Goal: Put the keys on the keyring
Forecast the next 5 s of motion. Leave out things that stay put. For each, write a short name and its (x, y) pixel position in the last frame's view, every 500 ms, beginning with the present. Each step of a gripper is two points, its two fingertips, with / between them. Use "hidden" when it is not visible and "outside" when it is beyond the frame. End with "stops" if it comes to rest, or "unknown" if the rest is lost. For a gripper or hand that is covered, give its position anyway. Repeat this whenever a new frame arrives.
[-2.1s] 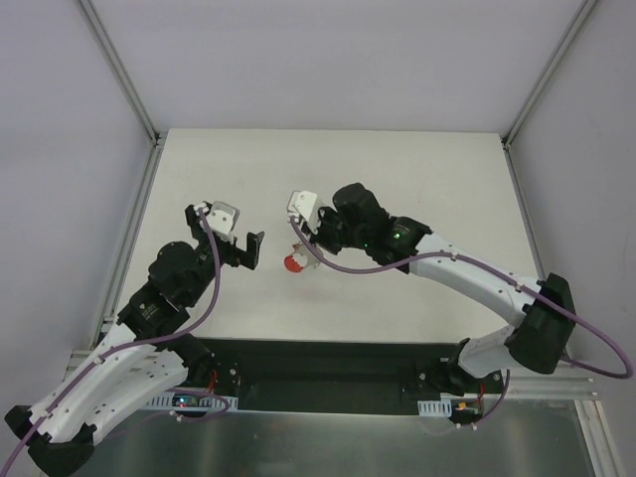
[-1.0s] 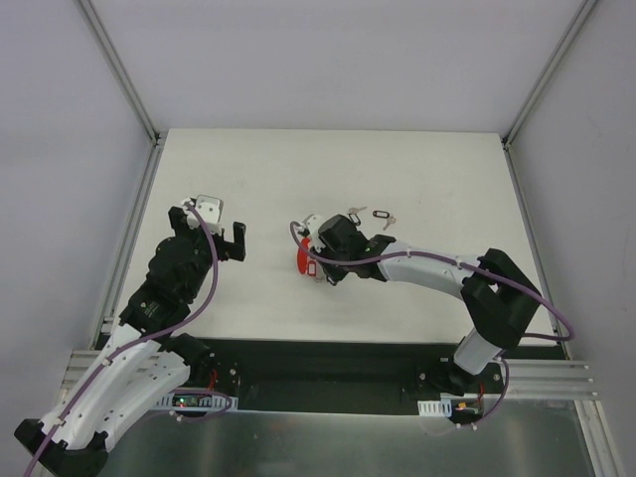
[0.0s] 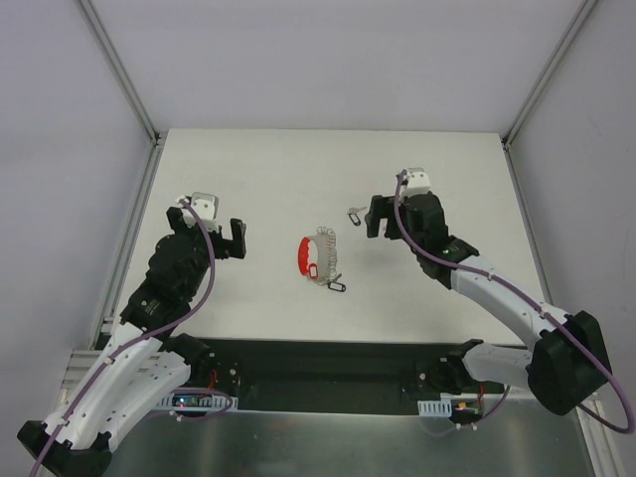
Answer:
robot's left gripper: (204, 214)/(244, 223) (204, 214)/(243, 222) (208, 215)/(247, 224) (236, 226)/(270, 235) (271, 242)/(303, 250) (273, 243)/(304, 250) (281, 251)/(311, 257) (278, 257)/(309, 262) (275, 256)/(305, 261) (273, 257)/(303, 263) (288, 254)/(309, 267)
robot's right gripper: (366, 216)/(399, 212) (399, 194)/(428, 200) (404, 191)/(434, 197) (367, 219)/(394, 217) (345, 249)/(359, 245) (334, 267)/(341, 264) (327, 270)/(333, 268) (325, 274)/(332, 270) (329, 272)/(329, 272) (328, 261)/(328, 261) (329, 262)/(329, 262)

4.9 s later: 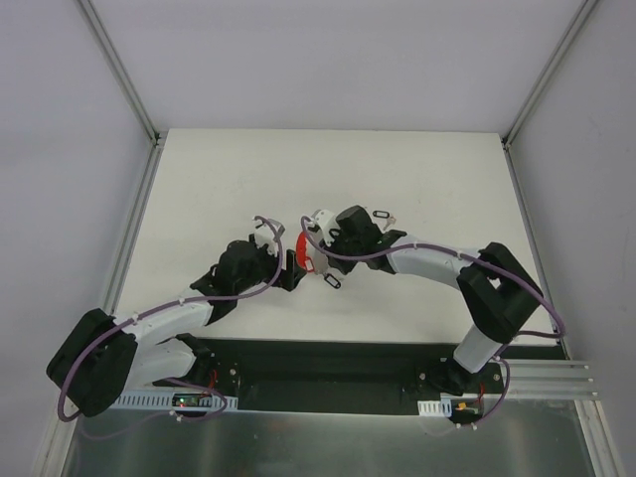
metal keyring holder with red handle and attached keys: (314, 252) (315, 252) (316, 251) (316, 251) (315, 248) (314, 247) (315, 249) (320, 256) (326, 265) (331, 273) (332, 278)
robot's left gripper: (283, 257)/(306, 269) (301, 250)/(311, 263) (299, 242)/(310, 259) (298, 242)/(310, 259) (298, 242)/(310, 259) (298, 243)/(310, 259) (298, 245)/(310, 261) (300, 243)/(310, 261) (309, 233)/(314, 251) (328, 242)/(329, 251) (318, 245)/(322, 257)
robot's right gripper: (330, 263)/(330, 263) (326, 256)/(326, 256) (337, 268)/(341, 264) (334, 264)/(338, 262) (331, 263)/(334, 262) (330, 261)/(330, 261) (331, 259)/(331, 259) (329, 245)/(329, 245) (336, 249)/(336, 249) (336, 251)/(336, 251) (332, 258)/(332, 258)

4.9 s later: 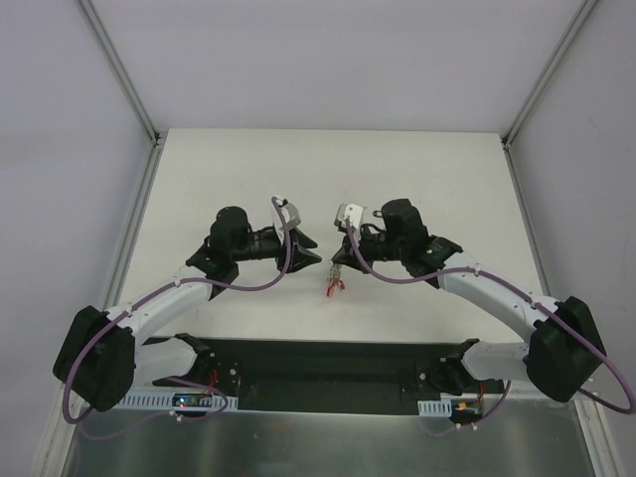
metal keyring holder with red handle and attached keys: (334, 278) (325, 275) (327, 279) (326, 278) (324, 278) (324, 281) (319, 277) (305, 257) (305, 261) stops
robot's left gripper: (318, 245)/(322, 256) (322, 250)/(324, 259) (330, 259)/(330, 260) (323, 256)/(323, 257) (322, 261)/(322, 261) (322, 262)/(322, 263) (316, 253)/(319, 263) (254, 223)/(283, 241) (225, 230)/(262, 243) (220, 237)/(257, 253) (218, 238)/(254, 254)
robot's right gripper: (332, 259)/(332, 259) (328, 256)/(328, 256) (328, 257)/(328, 257) (334, 254)/(339, 240) (328, 263)/(332, 250) (322, 266)/(324, 257) (320, 262)/(320, 262) (301, 232)/(301, 232) (315, 267)/(315, 267) (328, 284)/(333, 274) (320, 264)/(326, 254)

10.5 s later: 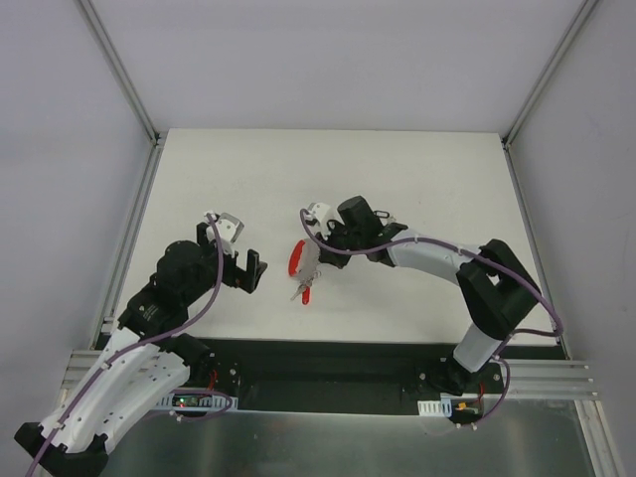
metal keyring holder with red handle and attached keys: (305, 261) (318, 258) (323, 236) (323, 240) (324, 244) (325, 248) (325, 247) (322, 249) (315, 262) (316, 269) (319, 270)
robot's left gripper: (235, 243)/(267, 262) (263, 230)/(289, 247) (287, 206)/(301, 221) (307, 215)/(314, 230) (316, 222)/(319, 230) (322, 231)/(323, 234) (324, 231)/(325, 233) (322, 233)/(322, 234) (313, 250)/(314, 251) (317, 258)/(317, 259) (319, 260)/(319, 261)
robot's right gripper: (320, 259)/(320, 259) (318, 241)/(318, 241) (324, 226)/(324, 226) (330, 229)/(330, 229) (329, 230)/(329, 230) (329, 229)/(329, 229) (327, 231)/(327, 231) (325, 235)/(327, 231) (324, 248)/(328, 236) (319, 261)/(321, 249) (318, 262)/(318, 258)

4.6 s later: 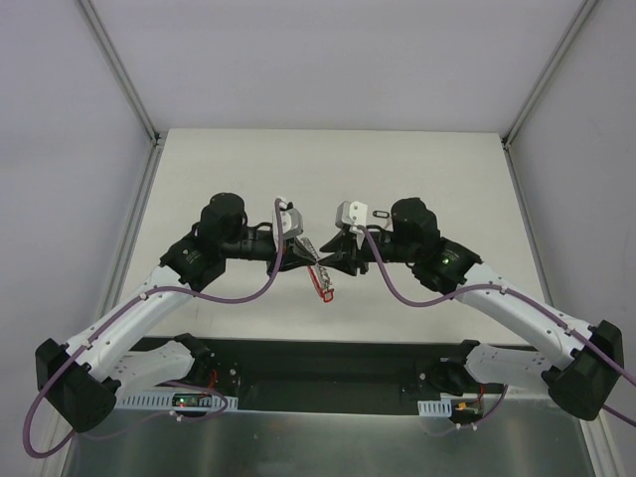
metal keyring holder with red handle and attached keys: (317, 270) (319, 270) (319, 272) (320, 269) (319, 267) (321, 265) (320, 263) (310, 262) (300, 260) (293, 259) (294, 260)
robot's left gripper: (318, 259)/(318, 260) (319, 260)/(319, 261) (316, 252)/(318, 262) (316, 251)/(317, 259) (317, 251)/(318, 257) (319, 254)/(319, 257) (316, 255)/(316, 256) (301, 255)/(301, 256) (293, 249)/(294, 250) stops
robot's right gripper: (318, 261)/(320, 251) (318, 260)/(318, 260) (318, 260)/(318, 260) (319, 257)/(319, 257) (318, 255)/(318, 255) (317, 254)/(317, 254) (315, 262)/(321, 238) (367, 222)/(388, 210) (391, 218)/(405, 215) (391, 217)/(399, 216) (390, 214)/(397, 213)

